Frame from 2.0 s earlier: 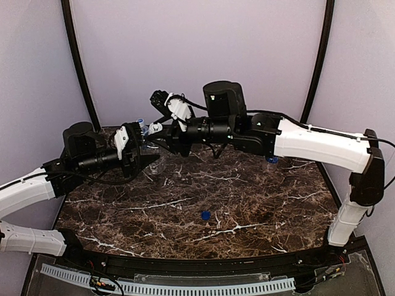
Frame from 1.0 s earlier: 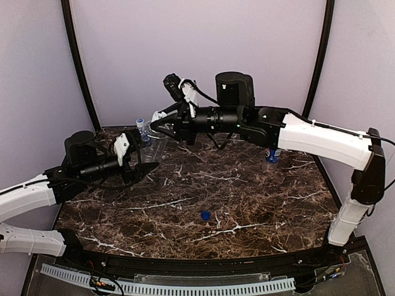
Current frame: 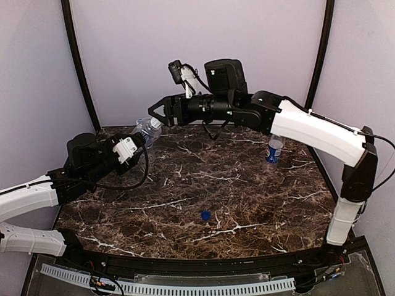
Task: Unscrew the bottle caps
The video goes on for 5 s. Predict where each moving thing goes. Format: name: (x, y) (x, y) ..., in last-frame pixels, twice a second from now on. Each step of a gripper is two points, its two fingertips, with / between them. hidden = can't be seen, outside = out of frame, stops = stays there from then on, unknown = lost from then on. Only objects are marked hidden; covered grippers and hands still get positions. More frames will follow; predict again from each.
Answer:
clear unlabeled plastic bottle: (140, 141) (141, 144) (150, 167) (151, 187) (151, 169) (148, 155) (146, 153) (147, 155) (150, 177) (151, 194) (151, 193)
white spout cap: (157, 122) (160, 125) (169, 147) (171, 172) (168, 148) (165, 134) (164, 133) (166, 135) (171, 162) (170, 182) (170, 177)
robot's left gripper: (133, 135)/(142, 150) (134, 137)/(143, 152) (151, 168)/(154, 186) (156, 187)/(154, 204) (153, 168)/(156, 184) (142, 148)/(150, 162) (141, 147)/(149, 161) (141, 147)/(149, 161) (154, 179)/(156, 195) (155, 193)/(154, 208) (155, 190)/(154, 206)
robot's right gripper: (151, 111)/(168, 106) (156, 126)/(160, 124) (168, 159)/(167, 151) (174, 182)/(168, 169) (167, 150)/(169, 113) (159, 111)/(174, 104) (158, 129)/(168, 125) (159, 135)/(165, 133) (169, 171)/(168, 162) (175, 186)/(168, 176) (175, 184)/(158, 147)

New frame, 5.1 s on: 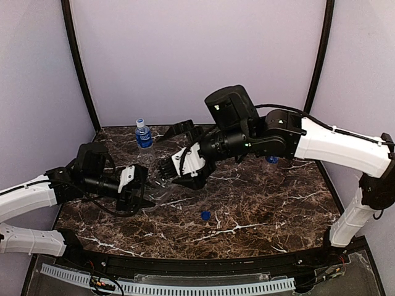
clear unlabeled plastic bottle: (151, 192) (147, 165) (146, 159) (148, 168) (149, 183) (149, 196) (150, 183) (146, 163) (144, 159) (147, 169) (149, 187)
white spout cap: (169, 174) (165, 145) (163, 138) (167, 149) (169, 168) (168, 185) (169, 169) (164, 145) (161, 140) (165, 153) (169, 175)
robot's left gripper: (155, 188)/(155, 204) (145, 159)/(152, 174) (142, 154)/(150, 168) (142, 154)/(150, 168) (154, 187)/(155, 202) (154, 195)/(153, 211) (153, 182)/(155, 198) (140, 152)/(148, 166) (140, 152)/(148, 166) (141, 156)/(148, 170) (153, 194)/(153, 210)
robot's right gripper: (173, 181)/(158, 143) (156, 122)/(170, 106) (157, 137)/(171, 131) (160, 140)/(166, 137) (170, 180)/(168, 170) (174, 189)/(165, 176) (169, 181)/(158, 142) (156, 134)/(170, 119) (158, 141)/(166, 136) (160, 146)/(164, 141) (174, 189)/(169, 179)

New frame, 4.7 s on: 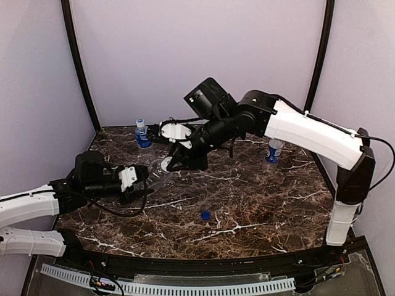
clear unlabeled plastic bottle: (149, 178) (149, 195) (149, 194) (149, 194) (149, 192) (150, 182) (150, 171) (149, 170) (149, 170) (149, 181) (150, 199)
white spout cap: (169, 164) (170, 185) (170, 183) (171, 184) (170, 181) (170, 168) (167, 153) (164, 149) (165, 151) (168, 167) (171, 191)
robot's left gripper: (149, 175)/(153, 190) (152, 196)/(151, 212) (152, 193)/(151, 209) (153, 194)/(152, 210) (152, 193)/(152, 209) (152, 182)/(154, 198) (149, 169)/(154, 183) (147, 167)/(153, 181) (147, 167)/(153, 181) (150, 177)/(153, 192) (150, 201)/(149, 217)
robot's right gripper: (168, 170)/(169, 161) (176, 188)/(169, 179) (176, 183)/(169, 176) (176, 186)/(169, 178) (176, 185)/(165, 173) (179, 181)/(161, 149) (176, 134)/(186, 103) (154, 148)/(174, 134) (159, 154)/(170, 146) (167, 170)/(168, 163) (177, 193)/(172, 183)

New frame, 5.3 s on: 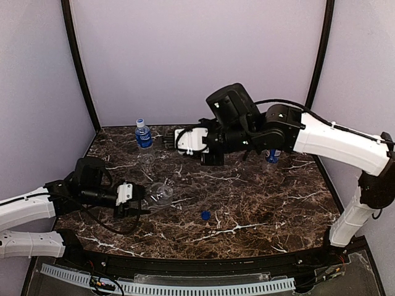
clear unlabeled plastic bottle: (150, 198) (150, 186) (151, 181) (151, 181) (151, 180) (151, 178) (163, 167) (239, 117) (295, 124) (299, 157) (297, 158)
robot's left gripper: (150, 196)/(150, 211) (150, 181)/(152, 197) (150, 180)/(153, 196) (150, 181)/(153, 196) (154, 179)/(155, 195) (154, 178)/(156, 194) (151, 166)/(157, 197) (145, 159)/(155, 190) stops
robot's right gripper: (186, 152)/(186, 143) (205, 179)/(210, 176) (203, 200)/(209, 197) (189, 186)/(204, 171) (172, 183)/(168, 151) (157, 169)/(155, 156) (159, 159)/(159, 151) (232, 86)/(238, 82) (313, 104)/(320, 104) (305, 143)/(310, 143) (303, 143)/(309, 144)

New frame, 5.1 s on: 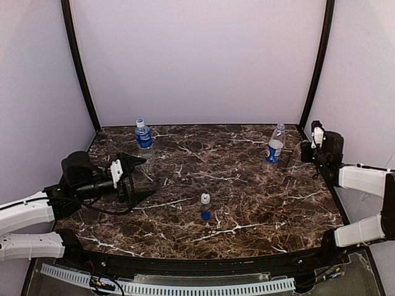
blue-labeled Pocari Sweat bottle: (144, 142) (144, 142) (144, 142) (144, 142) (145, 141) (149, 137) (165, 129) (167, 135) (167, 139) (164, 130) (137, 105)
robot's left gripper: (146, 160)/(155, 191) (144, 156)/(155, 185) (109, 106)/(130, 117) (119, 104)/(132, 110) (134, 119)/(143, 126) (141, 125)/(141, 125) (146, 111)/(159, 122) (162, 129)/(174, 140) (161, 139)/(170, 146) (162, 136)/(168, 141) (132, 82)/(136, 93)
robot's right gripper: (303, 144)/(308, 144) (295, 139)/(316, 140) (301, 104)/(322, 105) (265, 99)/(285, 95) (248, 103)/(269, 97) (248, 102)/(268, 96) (243, 106)/(264, 98) (242, 112)/(263, 104) (241, 115)/(262, 106) (243, 109)/(264, 100) (215, 80)/(234, 73)

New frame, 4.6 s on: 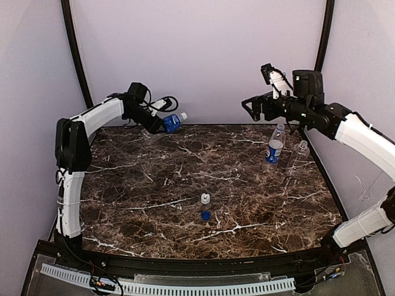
blue-labeled Pocari Sweat bottle: (164, 127) (130, 99) (141, 121) (141, 120) (142, 121) (145, 128) (147, 135) (143, 125) (144, 123) (144, 132) (144, 142)
robot's left gripper: (161, 126)/(166, 131) (131, 95)/(134, 108) (142, 116)/(146, 130) (142, 115)/(146, 129) (143, 116)/(147, 130) (143, 118)/(150, 147) (147, 135)/(151, 150) (137, 124)/(144, 138) (137, 119)/(144, 133) (139, 123)/(145, 137) (149, 164)/(149, 178)
robot's right gripper: (243, 104)/(264, 97) (200, 79)/(217, 70) (166, 107)/(179, 92) (170, 109)/(176, 103) (169, 105)/(172, 102) (169, 109)/(171, 105) (165, 119)/(168, 113) (172, 105)/(186, 102) (165, 107)/(174, 107) (167, 113)/(172, 112) (173, 156)/(171, 146)

